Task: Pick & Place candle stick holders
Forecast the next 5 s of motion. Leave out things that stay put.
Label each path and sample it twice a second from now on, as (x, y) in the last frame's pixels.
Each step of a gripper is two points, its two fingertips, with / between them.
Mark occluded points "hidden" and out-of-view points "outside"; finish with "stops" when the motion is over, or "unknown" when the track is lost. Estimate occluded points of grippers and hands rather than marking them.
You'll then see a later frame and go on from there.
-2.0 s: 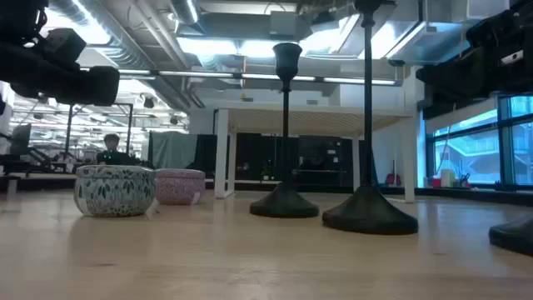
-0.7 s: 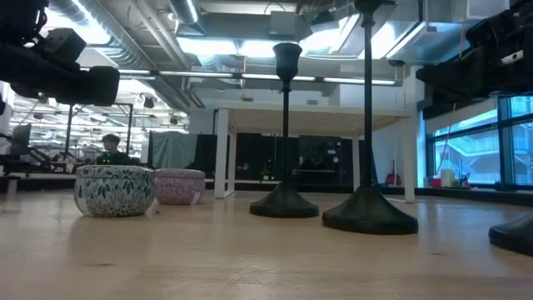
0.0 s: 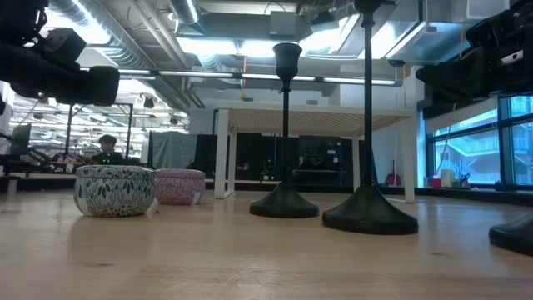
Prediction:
robot's left gripper: (110, 99)/(111, 99) (110, 99)/(111, 99) (111, 98)/(111, 98) (145, 52)/(145, 52) outside outside outside outside (189, 22)/(189, 22) (222, 79)/(222, 78) (258, 131)/(258, 131)

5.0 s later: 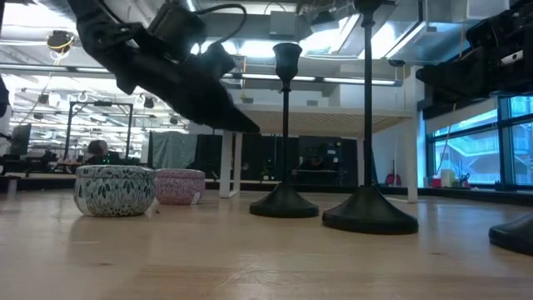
robot's left gripper: (258, 131)/(258, 131) (258, 124)/(258, 124) (193, 36)/(192, 36) outside outside (187, 23)/(186, 23) (208, 55)/(208, 55) outside outside outside outside
robot's right gripper: (416, 74)/(416, 74) (416, 74)/(416, 74) (416, 74)/(416, 74) (416, 74)/(416, 74) (416, 74)/(416, 74) (416, 74)/(416, 74) (416, 74)/(416, 74) (416, 74)/(416, 74) (416, 74)/(416, 74) (416, 58)/(416, 58) outside

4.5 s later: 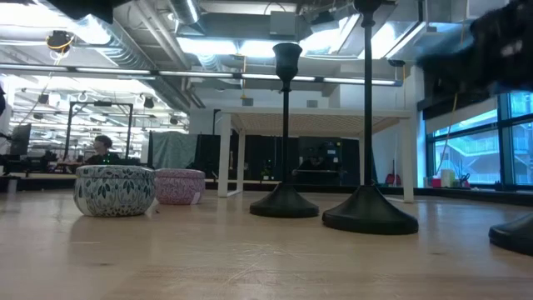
black candlestick holder: (518, 232) (518, 232) (518, 232) (518, 232) (518, 232) (518, 232) (518, 232) (518, 232) (518, 232) (519, 208) (507, 106)
robot's right gripper: (416, 58)/(416, 58) outside outside outside outside outside/(439, 4) (528, 18)/(485, 57) outside outside/(504, 86) (516, 76)/(492, 94) (480, 84)/(477, 87)

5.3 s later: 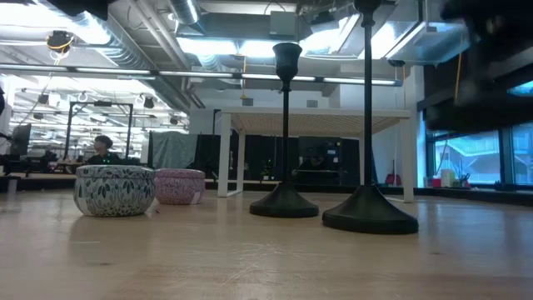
black candlestick holder: (483, 58) (430, 42) (377, 25) (358, 29) (339, 34) (333, 42) (343, 50) (338, 39) (343, 49) (349, 59) (351, 65)
robot's right gripper: (443, 8)/(442, 11) outside (370, 9)/(371, 10) (342, 17)/(343, 18) (317, 19)/(317, 20) (318, 41)/(319, 42) (341, 60)/(342, 60) (329, 49)/(330, 49) (320, 60)/(320, 60) (343, 64)/(343, 64) (348, 75)/(349, 75)

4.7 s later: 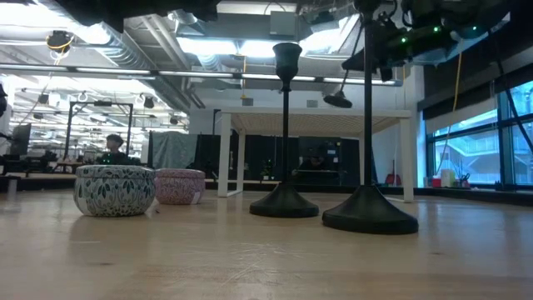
black candlestick holder: (351, 63) (351, 67) (352, 70) (351, 73) (349, 75) stops
robot's right gripper: (342, 67)/(342, 67) (348, 79)/(348, 79) (346, 85)/(347, 86) (344, 84)/(344, 85) (339, 89)/(340, 90) (341, 92)/(342, 92) (341, 92)/(342, 93) (340, 92)/(344, 95) (340, 90)/(346, 95) (349, 82)/(355, 87) (380, 65)/(387, 72)

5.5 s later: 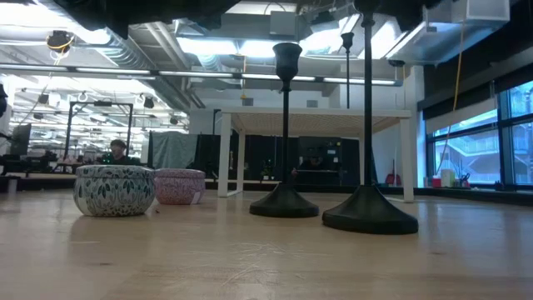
green and white patterned tin: (115, 191) (115, 191) (115, 191) (115, 191) (115, 191) (115, 191) (115, 191) (115, 191) (120, 190) (115, 179) (74, 174)
robot's left gripper: outside outside outside outside (130, 4)/(130, 4) (65, 121)/(65, 120) (78, 131)/(68, 125) (93, 124)/(73, 110) (126, 162)/(125, 166) (134, 176)/(139, 184) (114, 191)/(111, 201)
robot's right gripper: outside/(373, 9) outside outside outside outside outside outside outside outside stops

